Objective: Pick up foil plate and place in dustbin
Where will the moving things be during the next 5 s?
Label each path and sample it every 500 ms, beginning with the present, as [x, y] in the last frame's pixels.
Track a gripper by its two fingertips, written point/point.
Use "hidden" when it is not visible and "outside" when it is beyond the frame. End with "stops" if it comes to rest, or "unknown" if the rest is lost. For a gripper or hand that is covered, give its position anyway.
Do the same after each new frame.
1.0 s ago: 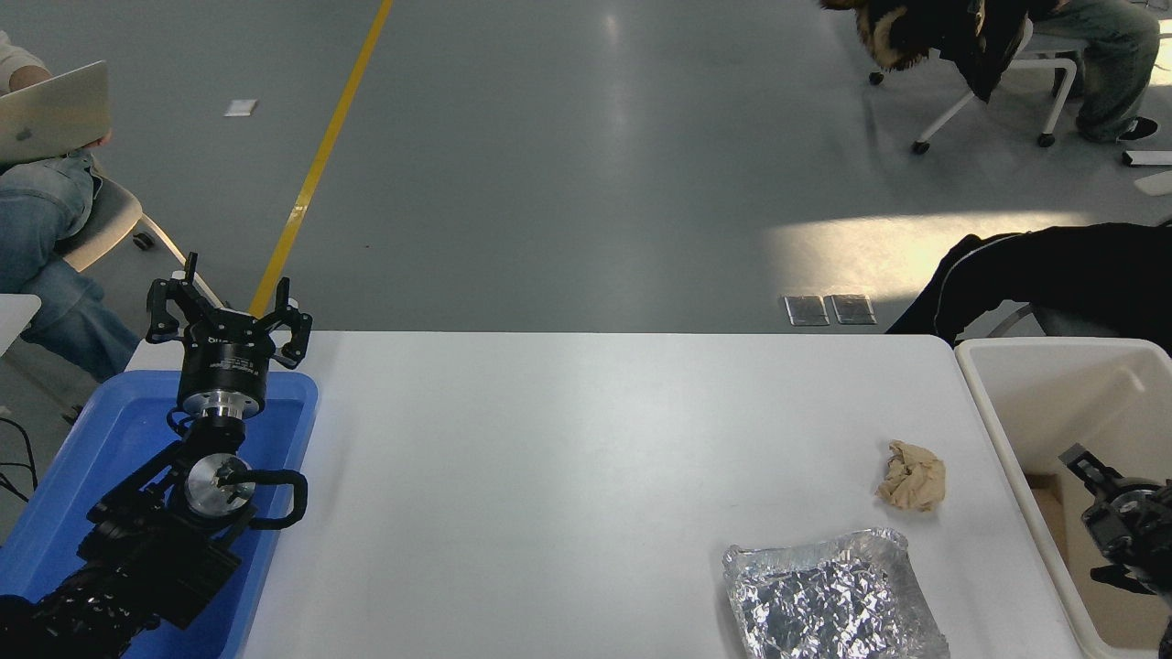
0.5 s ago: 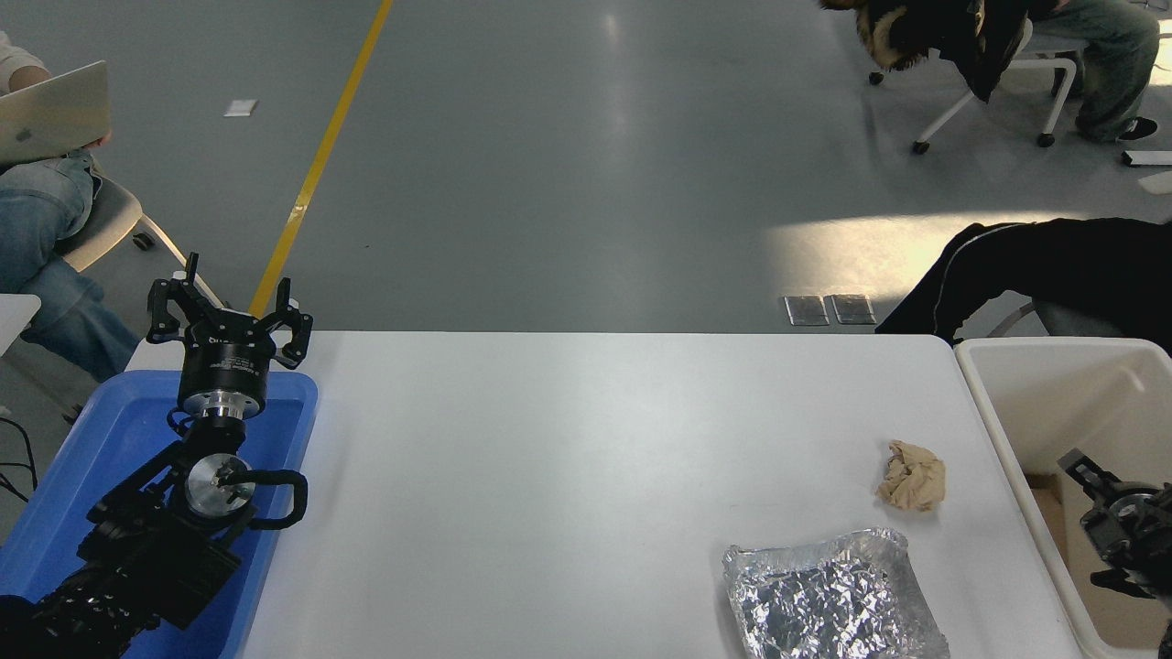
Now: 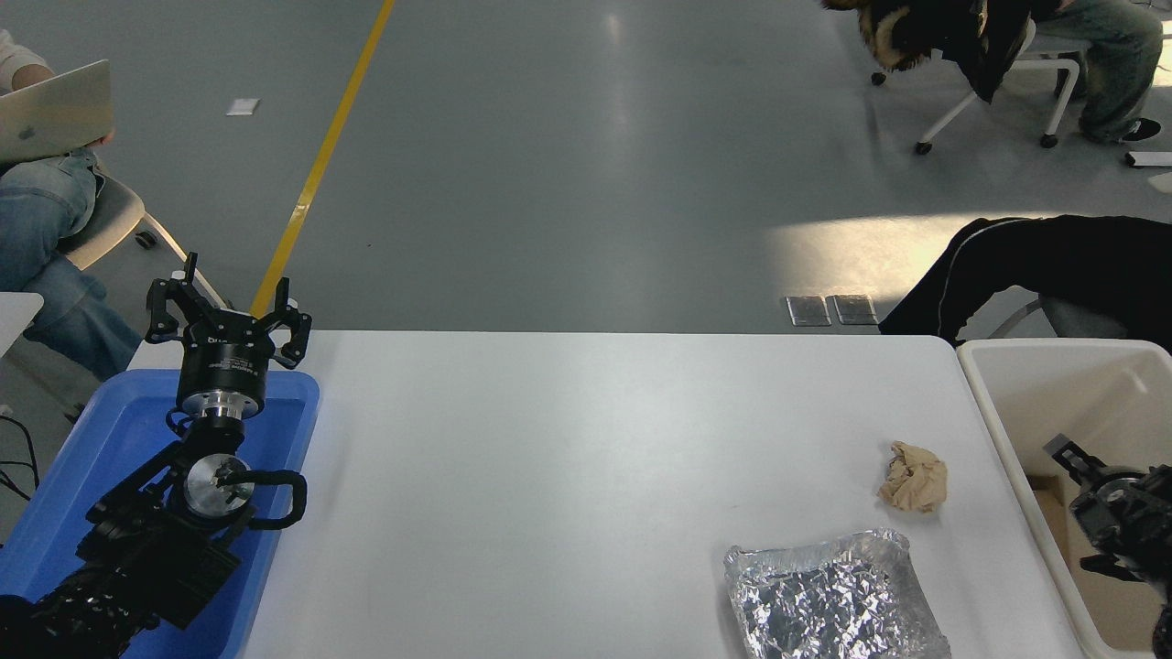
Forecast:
crinkled foil plate: [833, 606] [833, 606] [833, 606] [833, 606] [833, 606] [833, 606] [833, 606] [833, 606] [833, 606] [828, 599] [835, 550]
right gripper: [1057, 439]/[1049, 452] [1061, 376]/[1059, 394] [993, 295]/[985, 319] [907, 237]/[901, 278] [879, 225]/[872, 277] [887, 336]/[889, 381] [913, 527]/[917, 552] [893, 602]/[897, 617] [881, 597]/[885, 610] [890, 609]/[894, 619] [911, 561]/[914, 570]

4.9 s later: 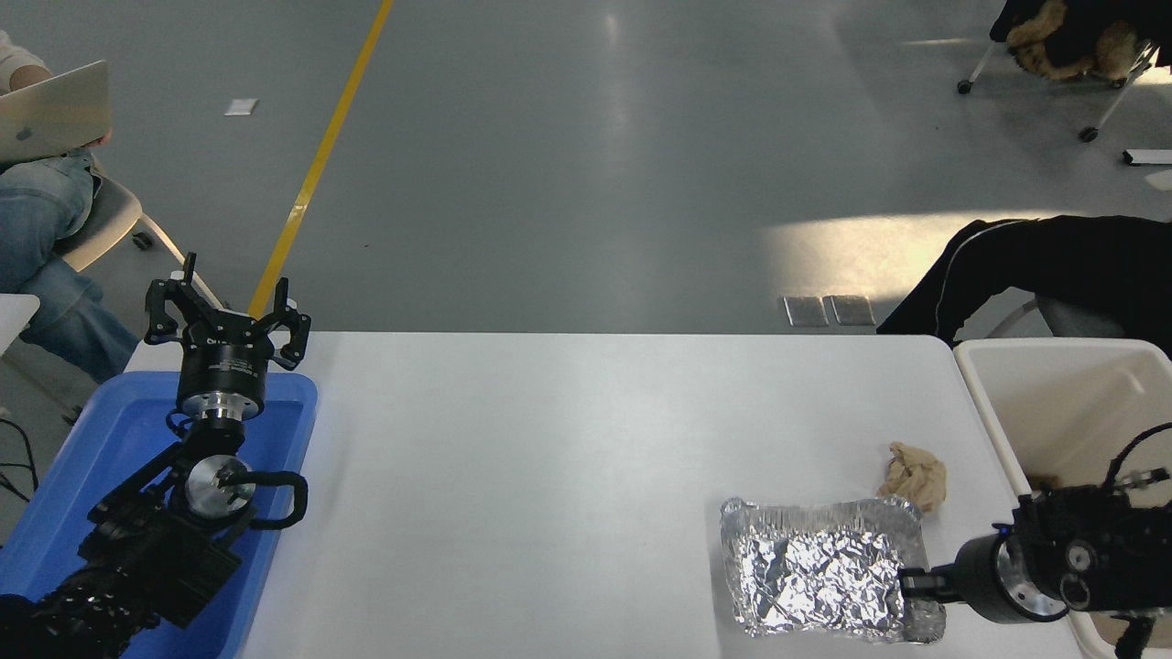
crinkled foil plate: [828, 569] [862, 473] [823, 316] [828, 301] [914, 346] [1041, 365] [1094, 389] [1079, 475] hidden hidden hidden
right gripper: [901, 580]/[905, 589] [953, 481]/[950, 494] [927, 345]/[924, 358] [935, 332]/[932, 346] [1008, 377]/[1004, 388] [1101, 382]/[1097, 393] [1147, 422]/[1144, 431] [1155, 451]/[1153, 464] [1105, 401]/[1106, 421] [1019, 339]/[1012, 363] [933, 277]/[919, 314]

